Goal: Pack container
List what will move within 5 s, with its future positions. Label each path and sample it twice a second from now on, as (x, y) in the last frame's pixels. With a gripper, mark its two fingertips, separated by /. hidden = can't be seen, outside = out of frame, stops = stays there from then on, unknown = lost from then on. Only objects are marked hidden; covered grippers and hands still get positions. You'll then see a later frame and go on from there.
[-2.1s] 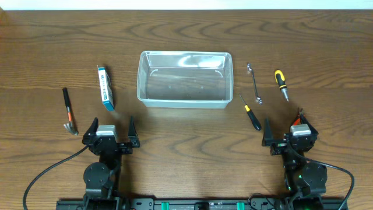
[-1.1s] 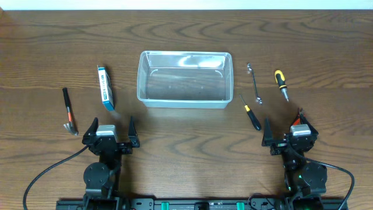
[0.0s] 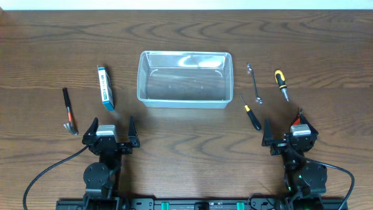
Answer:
robot's right gripper: (266, 119)/(299, 115) (261, 120)/(290, 119) (261, 124)/(292, 125) (259, 111)/(288, 104) (240, 109)/(264, 96) (238, 117)/(260, 104) (236, 121)/(257, 109) (242, 125)/(264, 112) (244, 123)/(259, 115) (246, 121)/(257, 116) (249, 120)/(255, 117)

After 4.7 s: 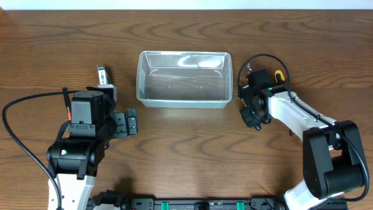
thin black-handled screwdriver: (251, 114) (251, 114) (251, 111) (254, 103) (230, 71) (200, 70) (192, 79) (191, 88) (194, 90) stops
robot's left gripper: (101, 116)/(133, 114) (101, 116)/(133, 114) (101, 116)/(133, 114) (101, 116)/(133, 114) (101, 115)/(133, 113) (68, 107)/(102, 97) (43, 103)/(76, 85) stops
robot's right gripper: (248, 121)/(256, 117) (250, 120)/(255, 118) (251, 119)/(254, 118) (252, 113)/(256, 112) (230, 72)/(234, 69) (198, 74)/(200, 71) (194, 82)/(195, 79) (196, 93)/(197, 88) (199, 90)/(200, 88) (206, 73)/(206, 73) (224, 78)/(224, 78)

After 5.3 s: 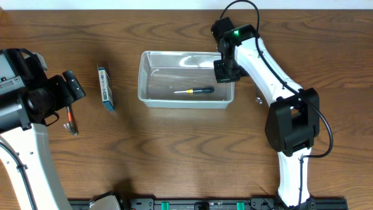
clear plastic container: (186, 80) (192, 80) stops
robot's right gripper: (229, 80)/(229, 80) (236, 81)/(236, 81) (231, 78)/(231, 78) (241, 50)/(274, 44) (259, 64)/(288, 58) (251, 84)/(276, 77) (249, 89)/(271, 82) (248, 92)/(269, 85) (253, 90)/(264, 86) (257, 88)/(259, 88) (258, 88)/(258, 88)

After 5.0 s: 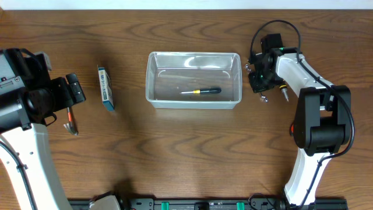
thin black-handled screwdriver: (202, 91) (202, 91) (202, 91) (203, 87) (204, 82) stops
silver socket wrench: (256, 83) (256, 53) (200, 64) (195, 79) (194, 94) stops
robot's right gripper: (258, 88)/(258, 88) (259, 63)/(259, 63) (203, 68)/(203, 68) (202, 89)/(203, 87) (199, 84)/(204, 70) (282, 43)/(317, 33) (285, 77)/(314, 70) (274, 85)/(299, 75) (270, 90)/(294, 81) (271, 90)/(287, 84) (274, 90)/(283, 87)

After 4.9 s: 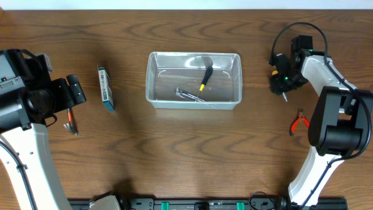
stubby yellow and black screwdriver: (280, 85) (278, 86) (278, 89) (242, 38) (227, 60) (212, 81) (203, 94) stops
robot's right gripper: (273, 90)/(284, 86) (276, 90)/(281, 88) (276, 91)/(281, 89) (233, 42)/(237, 37) (201, 86)/(202, 82) (201, 90)/(204, 76) (233, 42)/(263, 26) (309, 65)/(347, 76) (298, 105)/(331, 122) (278, 113)/(304, 128) (274, 115)/(298, 129)

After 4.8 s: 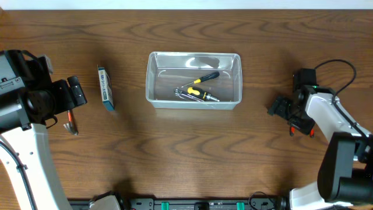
thin black-handled screwdriver: (202, 79) (202, 79) (202, 79) (202, 79) (202, 79) (202, 79) (202, 82) (203, 87) (204, 90) (206, 93) (207, 95)
red-handled pliers: (301, 124) (301, 124) (299, 121) (296, 119) (294, 98) (262, 72) (212, 83) (208, 96) (208, 97) stops
robot's left gripper: (46, 103)/(81, 90) (46, 103)/(81, 91) (46, 103)/(81, 91) (46, 103)/(81, 91) (46, 103)/(81, 91) (46, 103)/(81, 91) (46, 103)/(81, 91) (46, 103)/(81, 91) (70, 94)/(105, 92) (84, 84)/(113, 80) (96, 92)/(121, 87)
robot's right gripper: (274, 113)/(299, 128) (275, 111)/(298, 127) (285, 115)/(292, 120) (288, 117)/(289, 117) (289, 117)/(290, 117) (249, 66)/(250, 65) (208, 91)/(208, 90) (206, 107)/(211, 88) (216, 54)/(239, 34) (283, 47)/(318, 45) (282, 50)/(317, 48)

